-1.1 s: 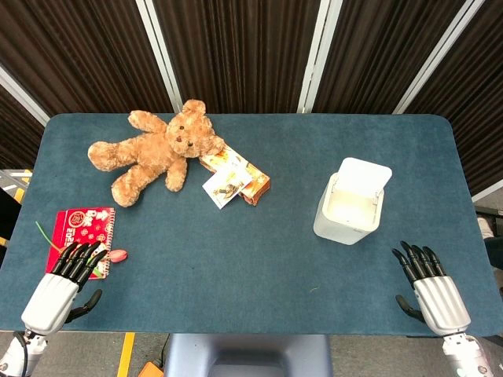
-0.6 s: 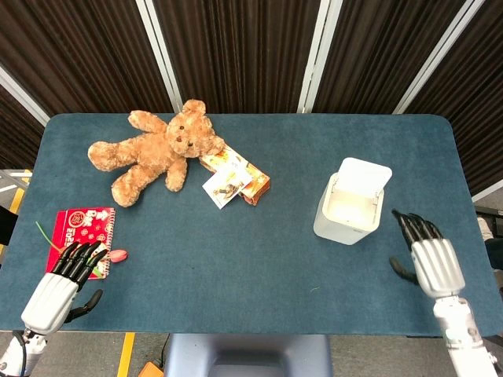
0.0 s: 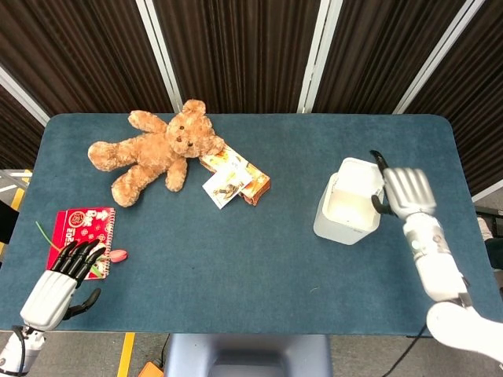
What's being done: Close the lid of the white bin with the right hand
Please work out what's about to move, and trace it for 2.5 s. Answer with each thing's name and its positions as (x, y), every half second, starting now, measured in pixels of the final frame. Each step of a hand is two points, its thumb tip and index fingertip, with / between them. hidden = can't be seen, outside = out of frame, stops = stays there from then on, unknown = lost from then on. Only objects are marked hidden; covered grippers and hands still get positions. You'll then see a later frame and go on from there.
white bin lid: (363, 177) (363, 177) (359, 188) (354, 201) stops
right hand: (373, 196)/(372, 152) (369, 192)/(362, 154) (370, 212)/(361, 179) (372, 239)/(359, 207) (372, 238)/(356, 195) (390, 290)/(384, 243)

